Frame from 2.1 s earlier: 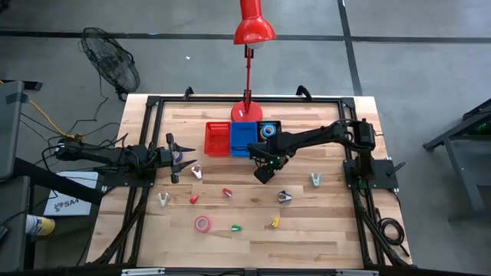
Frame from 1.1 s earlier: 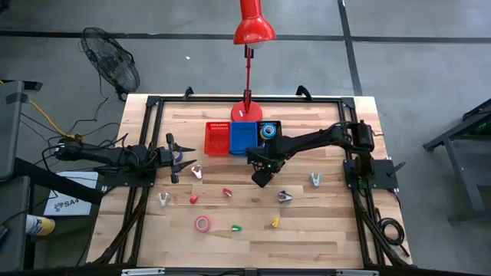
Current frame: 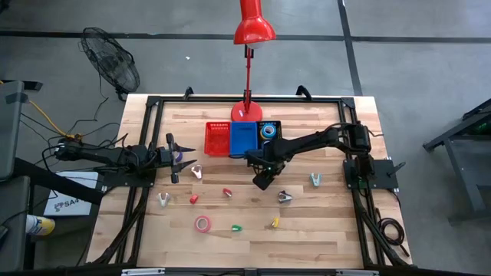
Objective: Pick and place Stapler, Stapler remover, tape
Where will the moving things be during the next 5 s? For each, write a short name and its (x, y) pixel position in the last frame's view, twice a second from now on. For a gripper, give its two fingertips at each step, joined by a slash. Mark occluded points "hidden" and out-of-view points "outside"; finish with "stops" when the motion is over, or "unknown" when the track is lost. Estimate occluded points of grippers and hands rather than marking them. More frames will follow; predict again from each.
robot's right gripper: (269, 179)/(273, 175) (262, 175)/(263, 174) (250, 150)/(252, 149) (247, 146)/(249, 145) (246, 146)/(250, 144) (244, 148)/(251, 144) (242, 160)/(247, 154) (246, 171)/(250, 164) (259, 191)/(266, 186) (264, 207)/(273, 203) (269, 211)/(278, 211)

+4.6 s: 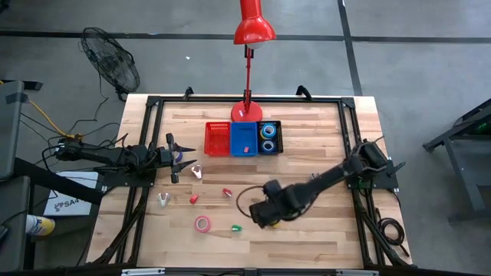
robot's right gripper: (265, 208)/(274, 205) (270, 213)/(279, 214) (271, 220)/(280, 222) (269, 220)/(278, 223) (268, 224)/(276, 226) (267, 220)/(274, 222) (269, 221)/(273, 222) (273, 223)/(276, 223) (264, 208)/(267, 207) (251, 179)/(254, 177) (249, 162)/(250, 160)

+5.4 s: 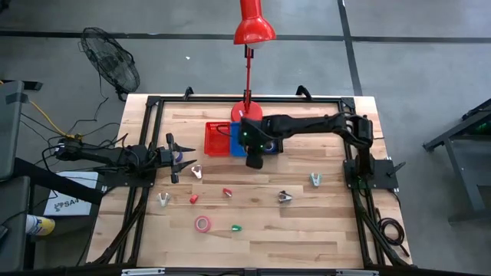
robot's right gripper: (248, 153)/(249, 150) (245, 142)/(245, 140) (245, 144)/(246, 140) (244, 145)/(247, 138) (255, 143)/(262, 137) (283, 159)/(294, 155) (297, 183)/(308, 182) (310, 189)/(322, 189) (312, 186)/(323, 186) (313, 180)/(324, 180) (313, 178)/(322, 178)

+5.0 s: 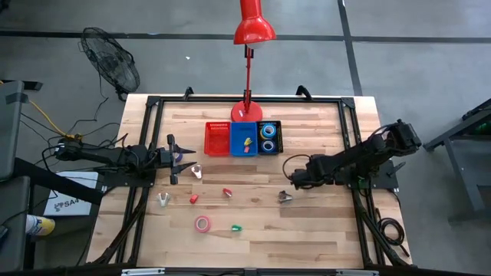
light teal staple remover: hidden hidden hidden hidden (265, 150) (256, 146) (250, 145) (245, 145) (244, 144) stops
robot's left gripper: (196, 153)/(197, 162) (196, 153)/(197, 162) (195, 152)/(196, 161) (194, 145)/(195, 155) (207, 140)/(208, 151) (219, 135)/(221, 147) (235, 139)/(236, 150) (238, 137)/(239, 148) (241, 137)/(242, 149) stops
robot's right gripper: (313, 178)/(322, 178) (314, 180)/(317, 180) (304, 180)/(308, 179) (285, 171)/(288, 170) (267, 154)/(269, 151) (255, 150)/(256, 146) (244, 146)/(244, 142) (243, 148)/(243, 144) (240, 147)/(239, 143) stops

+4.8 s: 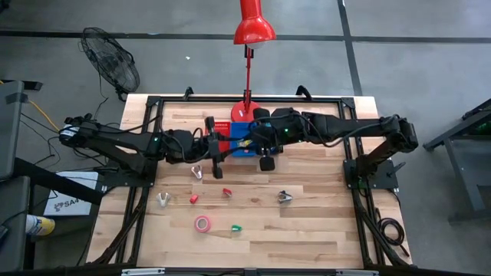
light teal staple remover: (244, 143) (238, 140) (234, 139) hidden hidden hidden hidden hidden (222, 146) stops
robot's left gripper: (241, 140)/(242, 146) (241, 140)/(241, 145) (226, 128)/(228, 133) (220, 129)/(221, 133) (220, 135)/(221, 138) (219, 135)/(221, 141) (220, 135)/(222, 146) (227, 133)/(228, 148) (226, 128)/(226, 143) (221, 127)/(220, 143) (220, 128)/(219, 144)
robot's right gripper: (239, 148)/(239, 144) (241, 148)/(241, 137) (260, 142)/(263, 131) (271, 134)/(277, 125) (281, 132)/(288, 125) (286, 149)/(293, 142) (288, 169)/(293, 160) (290, 181)/(290, 170) (286, 197)/(286, 185) (283, 206)/(283, 192) (281, 206)/(282, 192)

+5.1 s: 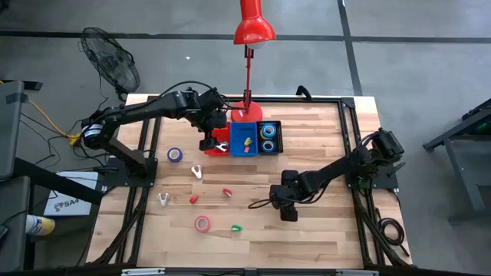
black and silver staple remover: hidden hidden hidden hidden (252, 156) (252, 143) (251, 135) (251, 132) stops
robot's left gripper: (220, 128)/(219, 144) (220, 128)/(219, 144) (220, 128)/(219, 144) (222, 130)/(220, 145) (240, 128)/(233, 146) (253, 125)/(246, 145) (253, 124)/(248, 143) (253, 124)/(249, 142) (252, 127)/(250, 135) (252, 129)/(251, 134) (246, 129)/(246, 133)
robot's right gripper: (281, 207)/(282, 193) (283, 206)/(281, 195) (282, 203)/(282, 199) (261, 196)/(262, 193) (249, 162)/(250, 158) (253, 139)/(254, 135) (252, 133)/(252, 129) (248, 130)/(249, 125) (248, 130)/(249, 126) (248, 129)/(250, 124) (250, 126)/(254, 115)

